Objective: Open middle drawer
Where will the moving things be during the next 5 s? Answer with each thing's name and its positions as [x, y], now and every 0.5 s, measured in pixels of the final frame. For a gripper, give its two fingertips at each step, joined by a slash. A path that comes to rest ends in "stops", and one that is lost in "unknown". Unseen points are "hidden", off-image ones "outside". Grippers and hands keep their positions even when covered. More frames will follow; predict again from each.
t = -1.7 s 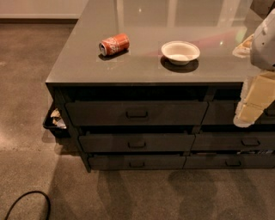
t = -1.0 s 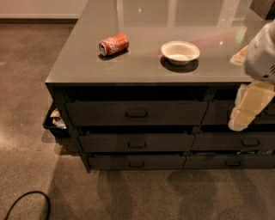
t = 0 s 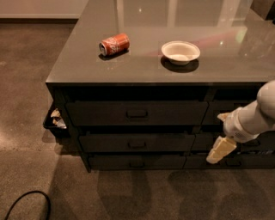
robot gripper: [211, 161]/[218, 116] [203, 162]/[211, 121] [196, 164]/[205, 125] [190, 164]/[197, 126] [181, 166]/[187, 129] [173, 167]/[180, 132] [163, 167]/[172, 133] [153, 165]/[164, 131] [148, 162]/[160, 129] [148, 159]/[160, 128] [148, 157]/[161, 128]

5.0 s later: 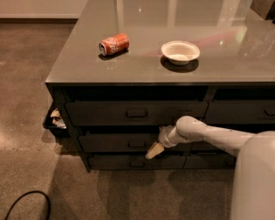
dark gray drawer with handle: [137, 142] [137, 142] [137, 142] [137, 142] [137, 142] [137, 142] [137, 144] [137, 144] [137, 145] [137, 146] [137, 149]
robot gripper: [148, 157]/[161, 128] [148, 156]/[162, 129] [150, 153]/[163, 130] [152, 151]/[163, 130] [153, 152]/[163, 130] [154, 150]/[163, 131] [155, 149]/[162, 133] [155, 150]/[162, 134] [155, 159]/[164, 135] [156, 166]/[167, 137] [158, 164]/[166, 142]

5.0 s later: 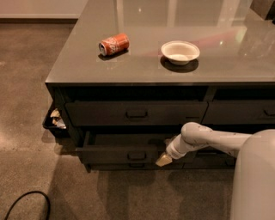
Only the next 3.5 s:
dark gray drawer with handle: [137, 149] [137, 151] [137, 154] [137, 154] [137, 154] [137, 155] [137, 158] [137, 161]
robot gripper: [158, 164]/[166, 142] [159, 165]/[164, 148] [160, 166]/[162, 154] [160, 175]/[165, 151] [161, 181]/[168, 147] [163, 191]/[169, 153] [163, 190]/[168, 161] [164, 187]/[167, 168]

